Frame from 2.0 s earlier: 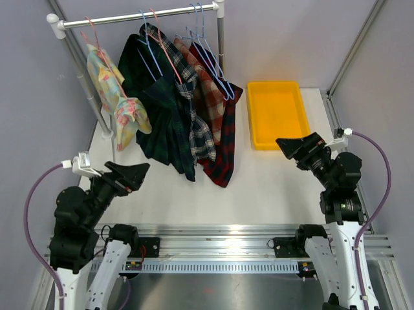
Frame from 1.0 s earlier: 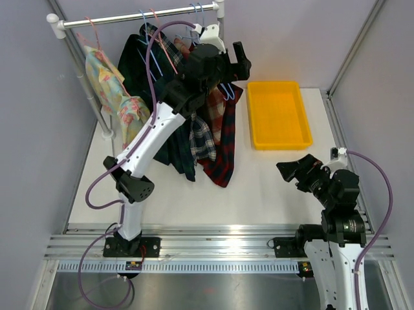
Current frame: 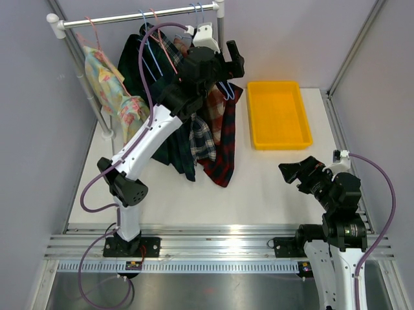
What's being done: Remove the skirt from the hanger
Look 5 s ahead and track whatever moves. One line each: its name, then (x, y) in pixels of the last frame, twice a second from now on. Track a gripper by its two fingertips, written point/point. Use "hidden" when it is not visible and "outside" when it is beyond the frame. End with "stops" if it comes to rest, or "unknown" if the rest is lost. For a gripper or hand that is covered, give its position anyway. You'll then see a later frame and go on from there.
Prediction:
red and black plaid skirt: (217, 119) (217, 119) (215, 120) (213, 120) (216, 121) (216, 121) (215, 120) (215, 117) (212, 116) (203, 121) (205, 124)
light blue wire hanger: (211, 58) (211, 58) (205, 56) (203, 56) (209, 58) (208, 58) (207, 58) (204, 57) stops
red and beige plaid skirt: (204, 92) (204, 92) (197, 90) (194, 90) (199, 92) (197, 90) (195, 90) (191, 90) (190, 90) (184, 94) (186, 94)
light blue wire hanger: (203, 58) (203, 58) (197, 57) (194, 57) (200, 59) (198, 59) (195, 59) (190, 59) stops
navy and white plaid skirt: (186, 98) (186, 98) (185, 98) (182, 99) (183, 99) (183, 99) (183, 99) (182, 99) (181, 101) (169, 106) (171, 105)
robot's left gripper: (216, 63)/(242, 59) (223, 57)/(250, 52) (209, 71)/(234, 65) (201, 71)/(227, 65) (204, 60)/(230, 54) (210, 64)/(236, 59) (207, 65)/(231, 58) (209, 61)/(216, 58) (206, 56)/(214, 54) (197, 49)/(206, 47) (208, 60)/(216, 58)

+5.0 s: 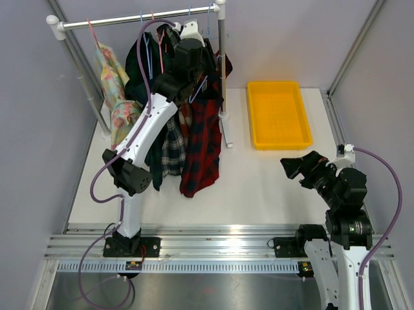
red and black plaid skirt: (205, 124) (210, 123) (211, 123) (210, 124) (211, 118) (210, 118) (207, 125) (210, 137) (216, 153) (219, 131) (244, 119)
light blue wire hanger: (204, 58) (212, 57) (210, 57) (210, 58) (205, 58) (207, 59) (202, 62) (205, 62) (216, 63) (196, 80) (201, 139)
red and beige plaid skirt: (186, 94) (192, 96) (195, 97) (196, 98) (195, 98) (195, 98) (193, 99) (193, 99) (195, 99) (196, 96) (200, 92)
navy and white plaid skirt: (171, 105) (175, 105) (175, 105) (177, 106) (177, 106) (177, 106) (175, 107) (176, 107) stops
robot's left gripper: (208, 60)/(216, 58) (206, 65)/(229, 61) (216, 64)/(216, 64) (213, 64)/(213, 64) (209, 56)/(209, 56) (214, 62)/(214, 62) (209, 67)/(209, 67) (213, 62)/(213, 62) (222, 66)/(222, 66) (196, 90)/(196, 90) (211, 163)/(211, 163)
robot's right gripper: (282, 159)/(299, 166) (282, 159)/(299, 166) (282, 159)/(299, 166) (276, 148)/(293, 154) (224, 119)/(245, 115) (203, 127)/(226, 121) (207, 122)/(207, 122) (218, 138)/(218, 138) (218, 158)/(218, 158) (232, 135)/(232, 135) (277, 65)/(277, 65)

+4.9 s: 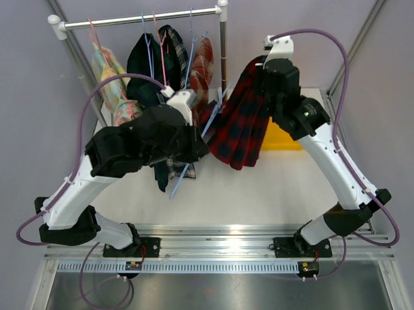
red and black plaid skirt: (238, 119) (279, 113) (276, 112) (271, 121) (264, 125) (260, 126) stops
light blue wire hanger: (201, 137) (204, 154) (210, 182) (196, 159) (197, 92) (204, 64) (212, 57) (213, 54) (213, 49) (223, 56) (220, 57)
light blue wire hanger: (193, 61) (193, 61) (194, 61) (195, 61) (195, 61) (193, 61) (192, 59) (195, 59) (194, 59) (201, 59) (195, 60)
robot's left gripper: (208, 150)/(208, 150) (206, 171)/(206, 171) (208, 197)/(208, 197) (189, 188)/(189, 188) (205, 113)/(205, 113) (207, 77)/(207, 77) (220, 67)/(220, 67) (222, 55)/(222, 55) (226, 45)/(226, 45) (234, 60)/(235, 60) (232, 79)/(244, 75)
robot's right gripper: (265, 76)/(265, 76) (313, 51)/(313, 51) (307, 54)/(307, 54) (307, 66)/(307, 66) (273, 91)/(290, 101) (278, 113)/(296, 123) (278, 122)/(296, 132) (276, 129)/(293, 138) (275, 133)/(292, 142) (275, 134)/(291, 143) (277, 139)/(293, 148)

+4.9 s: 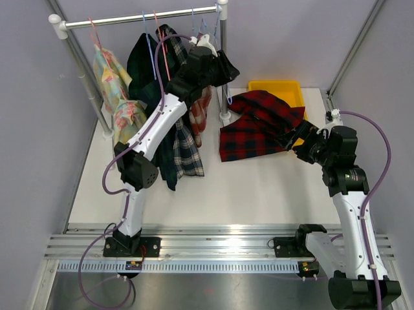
light blue wire hanger: (220, 57) (220, 57) (211, 57) (211, 57) (216, 57) (221, 62) (220, 63) (222, 63) (218, 63) (222, 63) (219, 63)
red and beige plaid skirt: (201, 92) (203, 94) (202, 94) (203, 94) (201, 95) (198, 107) (193, 130) (189, 129) stops
light blue wire hanger: (195, 59) (194, 61) (194, 61) (195, 61) (193, 61) (189, 62) (188, 81) (184, 80) (185, 79) (184, 80) (183, 83)
navy and white plaid skirt: (184, 106) (181, 107) (181, 107) (181, 107) (181, 107) (176, 113) stops
robot's left gripper: (232, 74)/(239, 71) (219, 74)/(242, 70) (177, 63)/(204, 58) (190, 71)/(202, 69) (197, 68)/(197, 68) (190, 68)/(190, 68) (194, 89)/(194, 89) (190, 89)/(190, 89) (190, 89)/(190, 89) (190, 89)/(190, 89) (188, 91)/(188, 91)
robot's right gripper: (277, 138)/(293, 147) (278, 142)/(294, 151) (277, 143)/(294, 152) (275, 146)/(292, 156) (275, 146)/(291, 156) (254, 124)/(273, 125) (193, 150)/(217, 141) (185, 147)/(210, 139) (174, 162)/(199, 151) (181, 158)/(201, 150) (180, 155)/(202, 147)

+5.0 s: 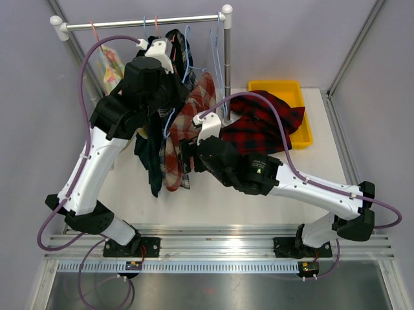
red and beige plaid skirt: (189, 130) (187, 130) (190, 128) (205, 126) (255, 153) (308, 172) (280, 135) (292, 126) (289, 138) (292, 137) (292, 137)
light blue wire hanger: (183, 83) (182, 82) (179, 80) (181, 73) (180, 98) (181, 126) (186, 129) (186, 122) (198, 85) (198, 57) (206, 58)
robot's left gripper: (188, 91)/(188, 91) (188, 91)/(188, 91) (182, 91)/(182, 91) (178, 83)/(178, 83) (174, 107)/(174, 107) (180, 130)/(180, 130) (186, 134)/(186, 134) (183, 130)/(183, 130) (199, 87)/(199, 87) (198, 63)/(198, 63) (206, 65)/(206, 65)
robot's right gripper: (180, 155)/(202, 147) (171, 155)/(188, 148) (194, 159)/(194, 159) (240, 193)/(240, 193) (274, 167)/(274, 167) (302, 120)/(302, 120) (327, 87)/(327, 87) (311, 68)/(311, 68) (268, 110)/(287, 118) (240, 145)/(259, 151) (239, 147)/(258, 152)

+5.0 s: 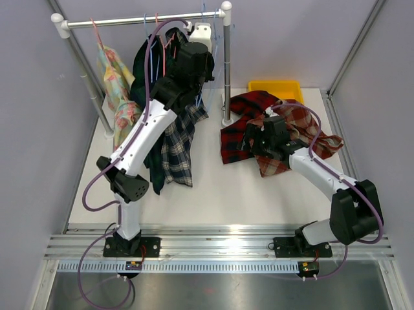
navy and white plaid skirt: (182, 111) (181, 110) (181, 110) (181, 110) (181, 110) (182, 110) (181, 113) (185, 116) (184, 117) (185, 138) (190, 157)
pink wire hanger: (166, 58) (166, 59) (166, 59) (166, 59) (167, 59) (168, 59) (172, 57) (177, 57) (175, 57) (176, 69) (175, 90)
robot's left gripper: (206, 64)/(206, 64) (164, 63)/(181, 63) (161, 63)/(171, 62) (163, 62)/(172, 61) (165, 63)/(170, 63) (167, 63)/(167, 63) (173, 60)/(173, 60) (177, 60)/(177, 60) (176, 60)/(176, 60) (175, 58)/(175, 58) (176, 83)/(176, 83)
robot's right gripper: (239, 146)/(258, 151) (237, 154)/(255, 158) (238, 156)/(257, 160) (240, 159)/(259, 163) (240, 160)/(259, 164) (240, 161)/(259, 164) (210, 132)/(232, 129) (181, 148)/(205, 141) (179, 146)/(179, 146) (185, 177)/(185, 177) (188, 172)/(188, 172)

